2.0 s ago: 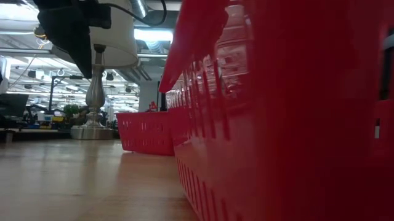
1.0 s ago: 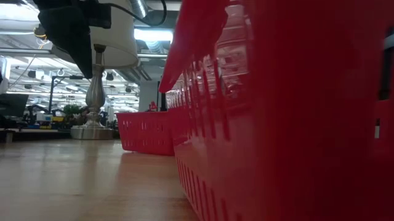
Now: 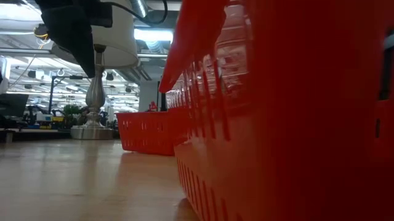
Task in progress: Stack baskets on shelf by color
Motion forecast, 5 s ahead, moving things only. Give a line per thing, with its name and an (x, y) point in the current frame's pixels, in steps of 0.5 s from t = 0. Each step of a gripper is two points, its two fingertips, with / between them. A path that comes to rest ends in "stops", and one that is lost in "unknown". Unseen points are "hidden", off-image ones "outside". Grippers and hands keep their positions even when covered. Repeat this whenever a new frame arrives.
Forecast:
robot's right gripper: (297, 99)/(292, 97) (308, 112)/(301, 113) (327, 143)/(322, 139) (303, 108)/(298, 105) (236, 52)/(240, 55) (247, 100)/(253, 99) (253, 108)/(258, 107) (260, 133)/(265, 132) (276, 140)/(276, 140) (259, 7)/(259, 7) (238, 9)/(238, 9)

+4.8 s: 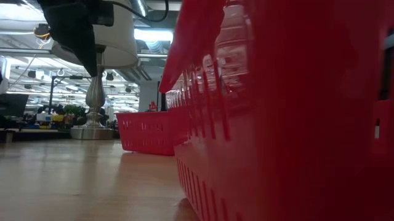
red plastic basket: (155, 133) (155, 133) (155, 133) (155, 133) (155, 133) (155, 133) (155, 133) (168, 133) stops
robot's left gripper: (98, 74)/(98, 74) (101, 74)/(101, 74) (101, 73)/(101, 73) (101, 73)/(101, 73) (101, 73)/(101, 73) (124, 62)/(124, 61) (137, 95)/(130, 94) (143, 119)/(135, 120) (166, 95)/(159, 98) (163, 115)/(156, 119) (162, 126)/(161, 127)
robot's right gripper: outside (243, 47)/(243, 47) (247, 63)/(247, 63) (251, 65)/(249, 65) (260, 50)/(258, 51) outside outside outside outside outside outside

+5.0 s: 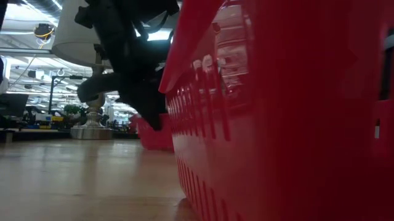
red plastic basket: (169, 131) (174, 107) (182, 68) (192, 5) hidden hidden hidden hidden hidden hidden hidden
robot's left gripper: (162, 126)/(161, 127) (177, 105)/(177, 105) (188, 65)/(188, 65) (198, 4)/(198, 4) (196, 55)/(196, 55) (198, 53)/(198, 53) (197, 59)/(197, 59) (199, 56)/(200, 56) outside outside outside/(157, 3)
robot's right gripper: outside (338, 67)/(332, 73) (318, 54)/(303, 64) (353, 16)/(334, 26) (339, 44)/(324, 52) (335, 60)/(321, 67) (335, 60)/(321, 67) (336, 66)/(322, 73) (337, 69)/(323, 76) (327, 70)/(315, 77) (322, 69)/(312, 79)

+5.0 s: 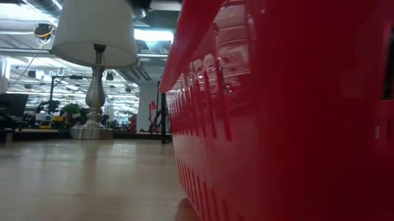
red plastic basket: (289, 110) (289, 110) (289, 110) (307, 118) (278, 88) (218, 32) (201, 36) (195, 55) (194, 56) stops
robot's left gripper: outside/(157, 3) outside (212, 50)/(163, 56) (227, 111)/(219, 113) outside outside (193, 44)/(193, 44) (188, 49)/(188, 49) stops
robot's right gripper: (322, 69)/(312, 79) (322, 69)/(312, 79) (322, 71)/(313, 81) (331, 69)/(320, 80) (355, 64)/(340, 76) (361, 72)/(345, 82) (360, 75)/(343, 84) (355, 77)/(339, 85) stops

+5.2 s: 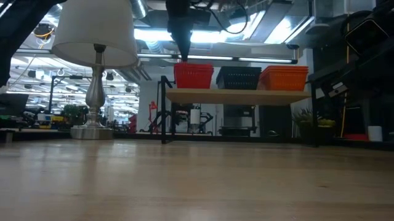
robot's left gripper: (186, 60)/(186, 61) (194, 40)/(194, 41) (202, 54)/(202, 55) (199, 67)/(199, 68) (202, 62)/(202, 63) (175, 23)/(175, 22) (195, 51)/(195, 50) (189, 66)/(189, 66) (186, 50)/(186, 49) (109, 32)/(108, 29) (105, 57)/(102, 54)
robot's right gripper: (355, 77)/(339, 85) (356, 79)/(340, 88) (360, 79)/(345, 90) (360, 79)/(346, 91) (361, 79)/(347, 91) (345, 53)/(331, 65) (342, 47)/(329, 59) (341, 53)/(328, 65) (339, 35)/(325, 48) (348, 28)/(332, 41) (306, 47)/(300, 55)

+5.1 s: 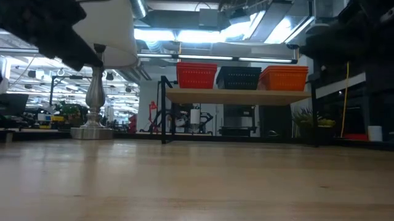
robot's right gripper: (304, 45)/(298, 52) (314, 45)/(307, 51) (328, 42)/(318, 47) (338, 42)/(327, 46) (357, 40)/(342, 45) stops

